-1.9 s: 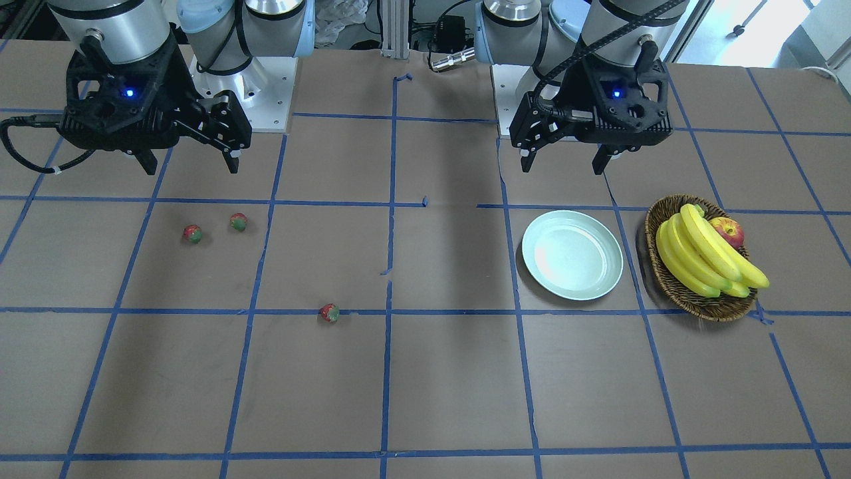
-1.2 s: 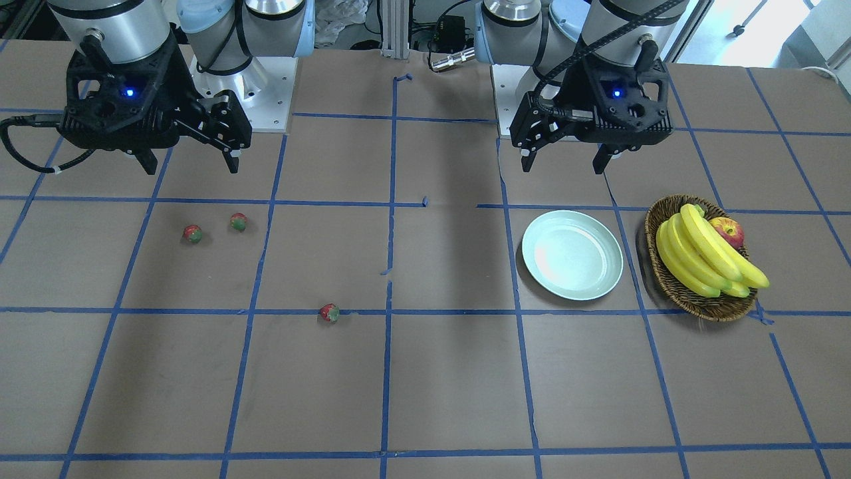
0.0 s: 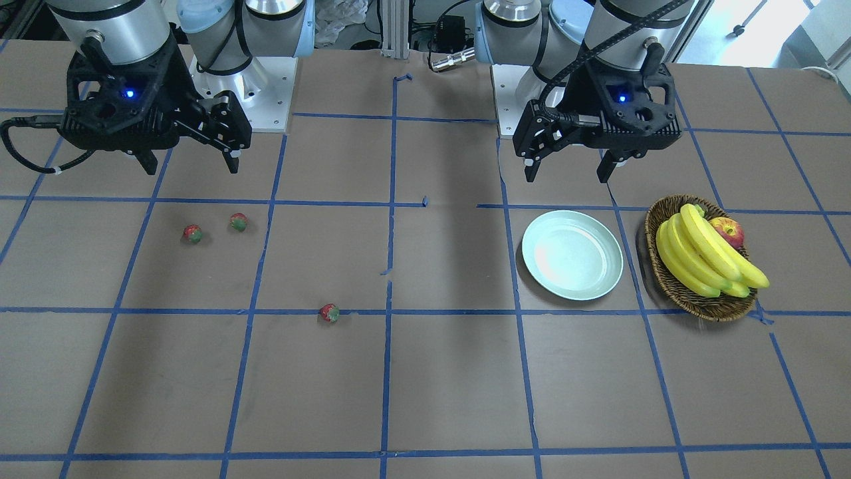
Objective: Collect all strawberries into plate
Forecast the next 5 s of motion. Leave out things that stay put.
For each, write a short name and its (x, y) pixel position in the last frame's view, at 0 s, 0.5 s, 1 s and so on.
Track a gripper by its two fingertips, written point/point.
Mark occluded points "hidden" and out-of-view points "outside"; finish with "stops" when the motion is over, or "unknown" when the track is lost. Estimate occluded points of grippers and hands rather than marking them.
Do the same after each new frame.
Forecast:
small red strawberry: (193, 234) (193, 234) (193, 234) (193, 234) (192, 235) (190, 237) hidden hidden hidden hidden (422, 246)
robot's right gripper: (233, 168)/(158, 170) (236, 191)/(167, 192) (195, 217)/(134, 219) (193, 231)/(143, 239) (212, 229)/(166, 236) (202, 234)/(182, 237) (219, 256)/(201, 256) (358, 251)/(341, 249) (427, 243)/(412, 240) (435, 243)/(398, 237) (343, 240)/(294, 236)

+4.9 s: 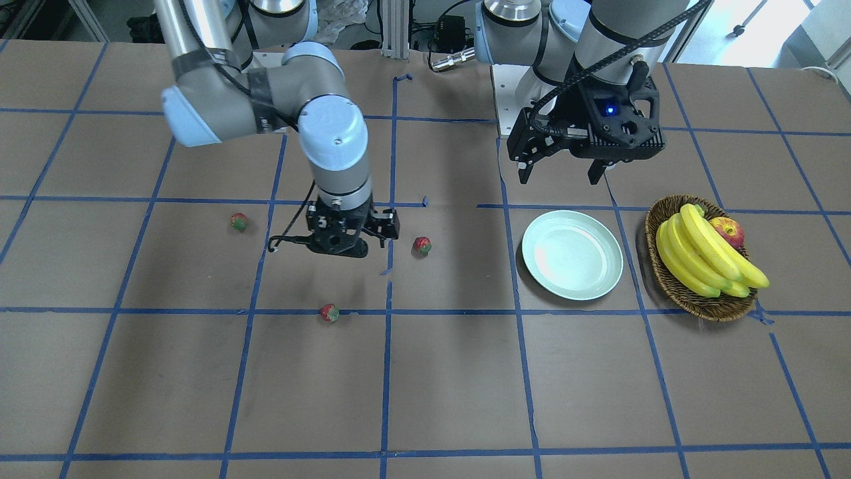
small red strawberry: (238, 222) hidden hidden hidden hidden hidden hidden hidden (427, 314) stops
robot's right gripper: (380, 242)/(334, 237) (265, 230)/(215, 232) (255, 221)/(209, 225) (254, 221)/(222, 224) (261, 235)/(245, 236) (367, 251)/(351, 248) (428, 276)/(412, 272) (435, 274)/(400, 267) (374, 293)/(327, 286) (347, 306)/(299, 300) (347, 315)/(305, 308)

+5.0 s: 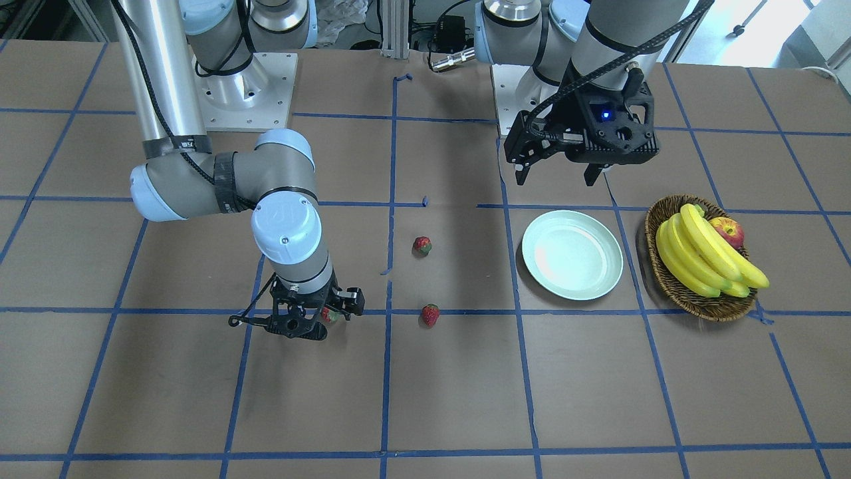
small red strawberry: (328, 313) (326, 313) hidden hidden hidden hidden (457, 246) stops
robot's left gripper: (584, 181)/(522, 181) (581, 181)/(519, 181) (582, 180)/(519, 180) (582, 180)/(520, 180) (582, 180)/(520, 180) (582, 179)/(520, 179) (582, 180)/(520, 179) (581, 181)/(519, 181) (570, 189)/(510, 189) (519, 223)/(469, 221) (498, 240)/(457, 240)
robot's right gripper: (347, 315)/(305, 308) (335, 315)/(318, 312) (383, 288)/(366, 284) (460, 241)/(444, 238) (469, 248)/(440, 243) (412, 250)/(363, 243) (277, 230)/(217, 230) (238, 173)/(169, 173) (242, 164)/(172, 162) (237, 180)/(166, 176) (236, 183)/(164, 180)

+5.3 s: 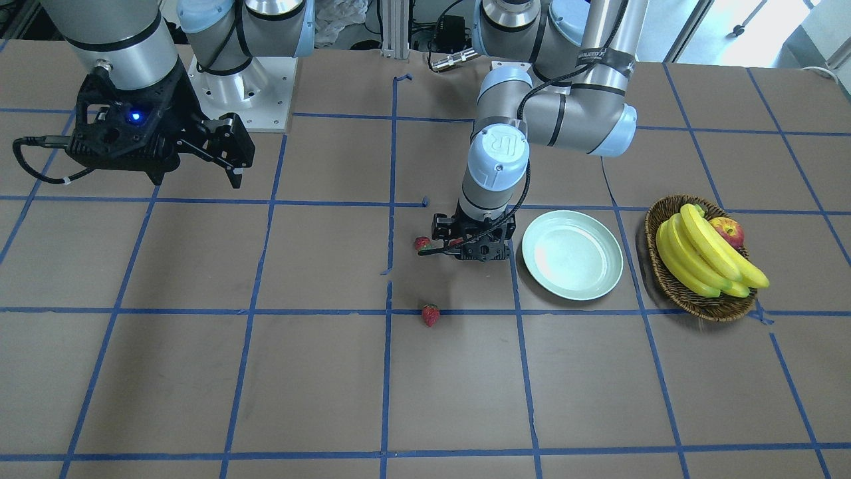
small red strawberry: (457, 246) hidden hidden hidden hidden hidden hidden (541, 239) (541, 239) (541, 239) hidden
robot's left gripper: (487, 242)/(447, 243) (473, 246)/(447, 247) (487, 253)/(471, 253) (559, 258)/(543, 257) (564, 250)/(540, 249) (527, 271)/(483, 272) (474, 303)/(433, 308) (453, 315)/(419, 321) (446, 319)/(431, 320) (499, 286)/(484, 286) (566, 248)/(552, 247)

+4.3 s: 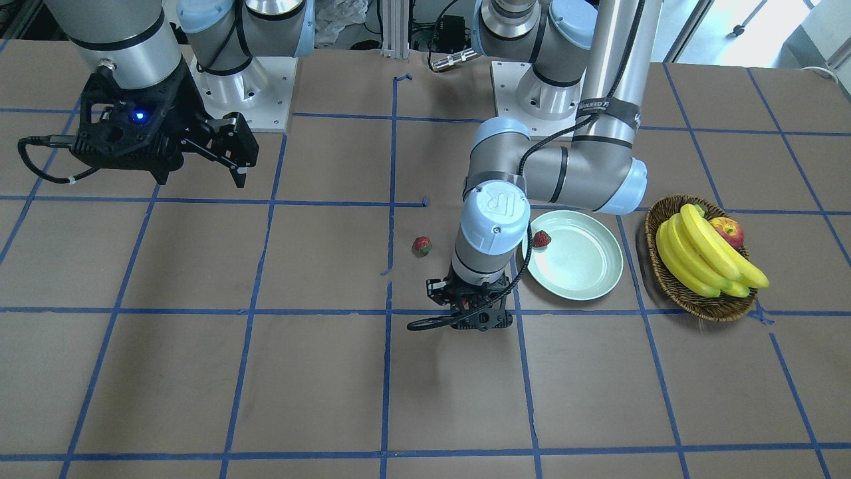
small red strawberry: (422, 246) (422, 246) (422, 246) (422, 246) hidden hidden hidden hidden hidden hidden (601, 277)
robot's left gripper: (472, 304)/(457, 305) (548, 260)/(534, 259) (572, 240)/(551, 239) (516, 240)/(473, 243) (443, 243)/(407, 247) (432, 246)/(405, 249) (434, 248)/(419, 249) (517, 255)/(501, 255) (569, 256)/(553, 255) (587, 252)/(542, 253) (591, 208)/(533, 204)

